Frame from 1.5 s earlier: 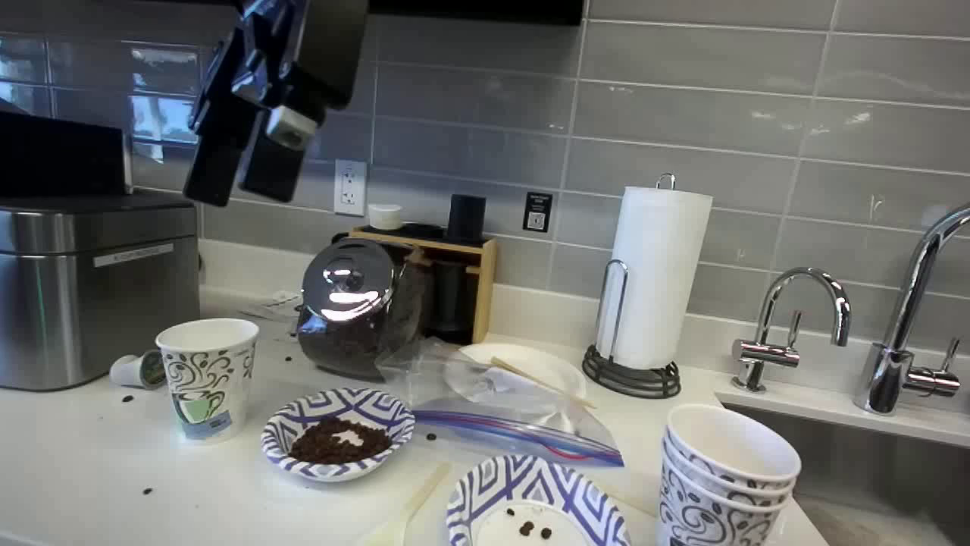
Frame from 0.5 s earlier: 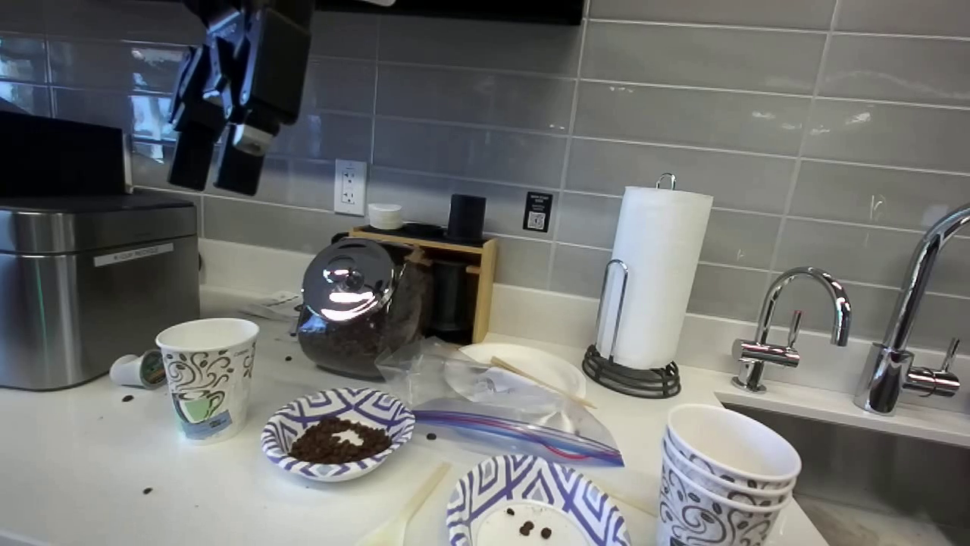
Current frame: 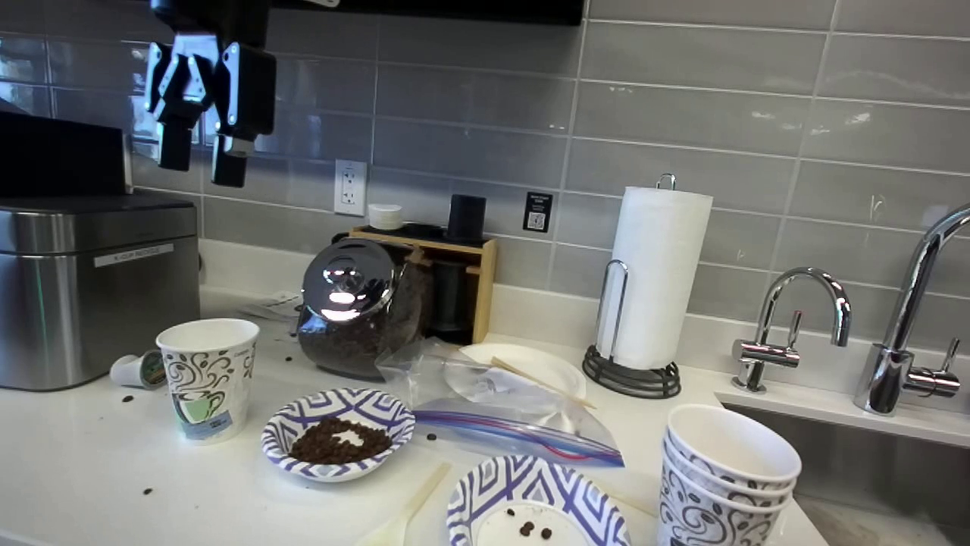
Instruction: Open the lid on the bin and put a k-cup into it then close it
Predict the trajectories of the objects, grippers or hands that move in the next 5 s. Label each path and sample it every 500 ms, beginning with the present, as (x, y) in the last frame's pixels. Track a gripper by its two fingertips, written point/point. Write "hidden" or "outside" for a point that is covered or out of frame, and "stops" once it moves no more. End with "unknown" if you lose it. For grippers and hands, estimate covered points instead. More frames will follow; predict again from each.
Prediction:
gripper: (230, 187)/(178, 173) (230, 187)/(177, 172) (230, 187)/(177, 172) (234, 185)/(179, 170) (242, 166)/(178, 140) (208, 185)/(142, 144) (163, 195)/(98, 141) (147, 214)/(92, 157) (154, 215)/(106, 159) stops

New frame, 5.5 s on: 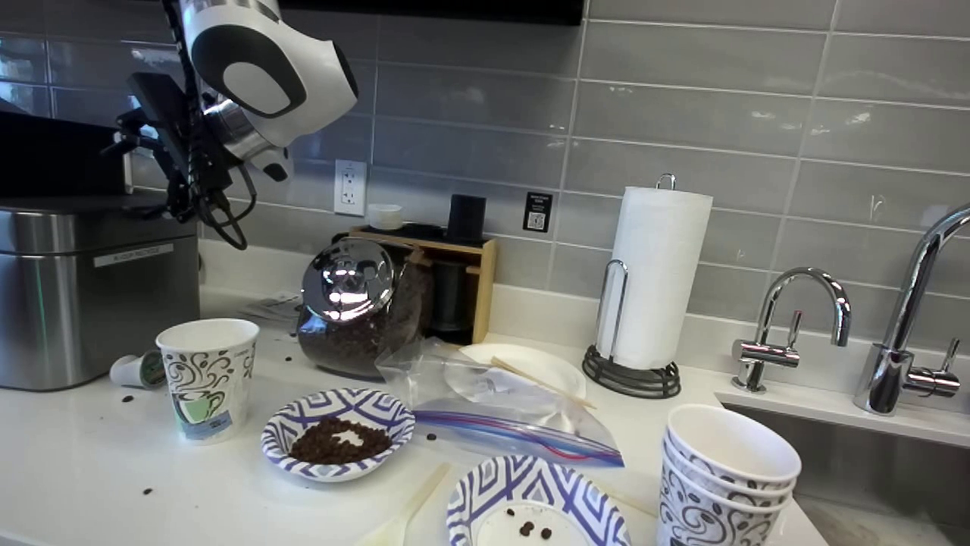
dark hinged bin lid: (79, 202) (79, 201) (79, 201) (78, 198) (74, 193) (71, 187) (66, 175) (62, 163) stops
gripper: (148, 219)/(110, 161) (150, 215)/(113, 157) (149, 213)/(112, 154) (148, 211)/(111, 151) (146, 202)/(108, 142) (138, 184)/(98, 122) (115, 169)/(73, 105) (97, 157)/(50, 92) (88, 153)/(33, 89) (79, 153)/(25, 90) (97, 157)/(44, 99)

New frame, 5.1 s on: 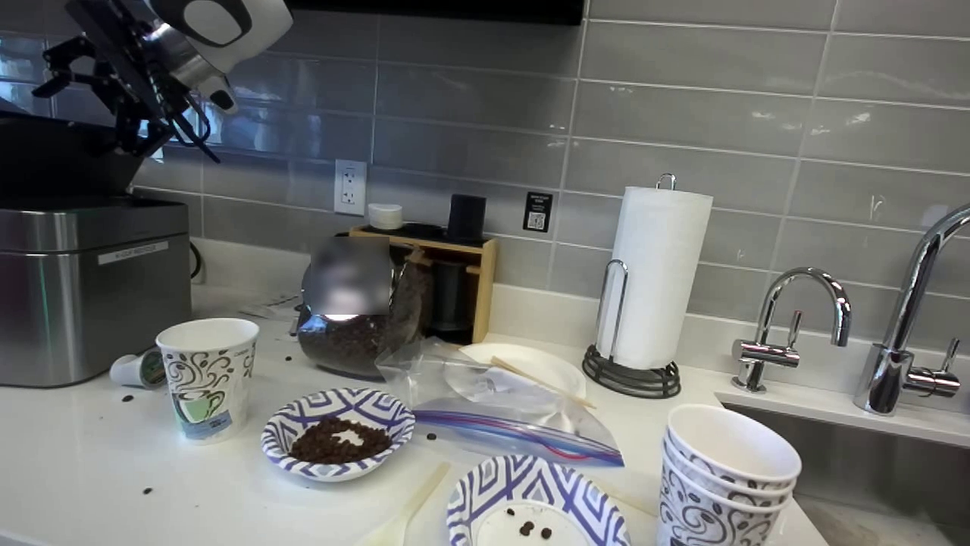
dark hinged bin lid: (61, 159) (62, 162) (64, 165) (60, 159) (55, 155) (46, 152) stops
gripper: (99, 158)/(44, 102) (107, 175)/(52, 125) (115, 176)/(57, 132) (95, 166)/(35, 120) (78, 150)/(15, 101) (56, 141)/outside (38, 131)/outside (59, 141)/outside (76, 142)/(11, 91) (100, 151)/(34, 108) (112, 137)/(54, 96)

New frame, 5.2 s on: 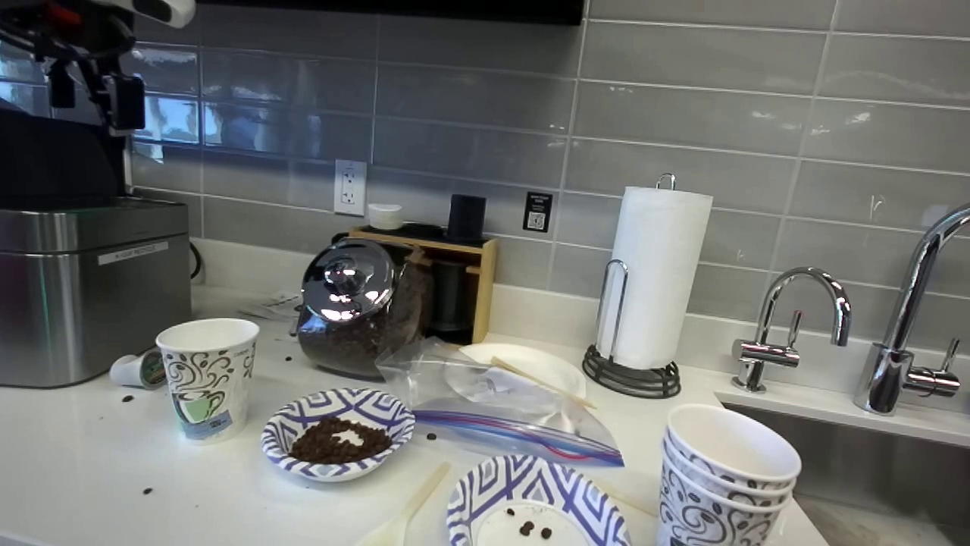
gripper: (115, 150)/(67, 110) (143, 194)/(120, 164) (135, 243)/(136, 220) (142, 282)/(148, 256) (133, 324)/(143, 293) (120, 354)/(141, 318) (135, 368)/(156, 326) (132, 375)/(155, 333) (129, 382)/(153, 340) (130, 377)/(152, 337) (124, 385)/(146, 345)

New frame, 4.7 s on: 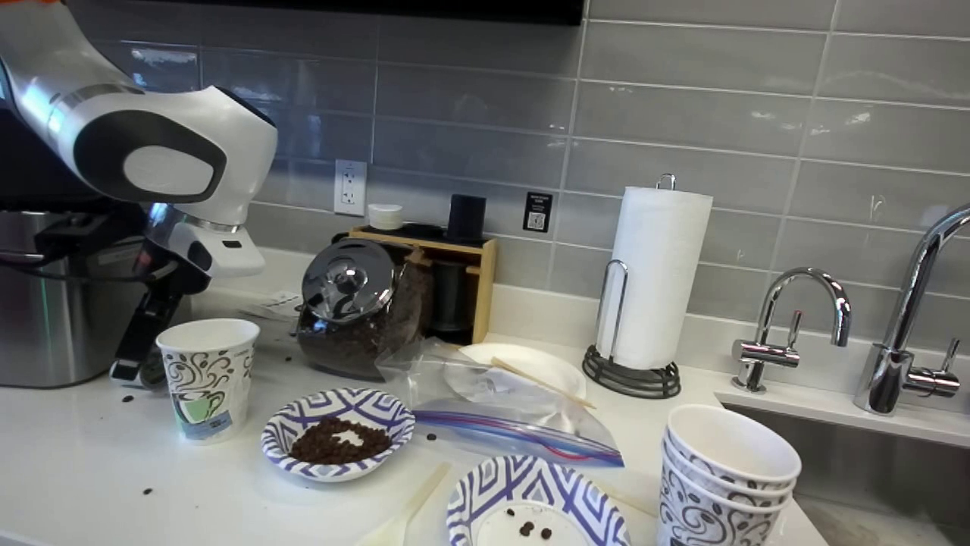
white k-cup with green top: (138, 370) (138, 370) (138, 370) (139, 370) (149, 354) (158, 292) (145, 230) (141, 180) (120, 153) (108, 163) hidden
gripper: (126, 378)/(148, 338) (128, 387)/(149, 348) (136, 387)/(149, 359) (138, 384)/(147, 364) (151, 372)/(159, 353) (161, 303)/(166, 286) (156, 239)/(154, 226) (163, 187)/(144, 176) (149, 163)/(116, 151) (139, 173)/(101, 161) (163, 172)/(92, 151)

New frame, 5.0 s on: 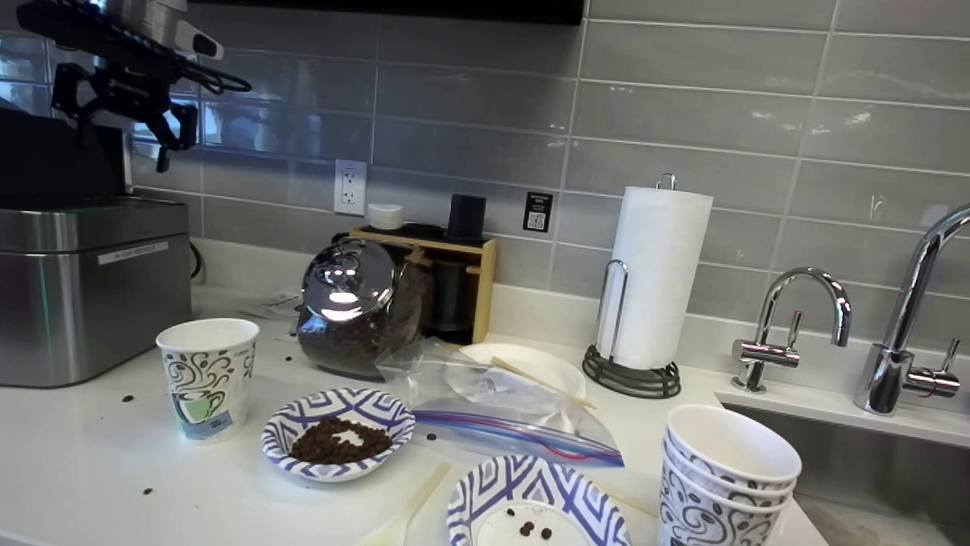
gripper: (163, 172)/(92, 151) (167, 178)/(96, 150) (156, 190)/(100, 145) (132, 177)/(72, 125) (87, 150)/(13, 94) (82, 129)/(2, 76) (75, 132)/outside (77, 130)/outside (34, 110)/outside (23, 121)/outside (45, 115)/outside

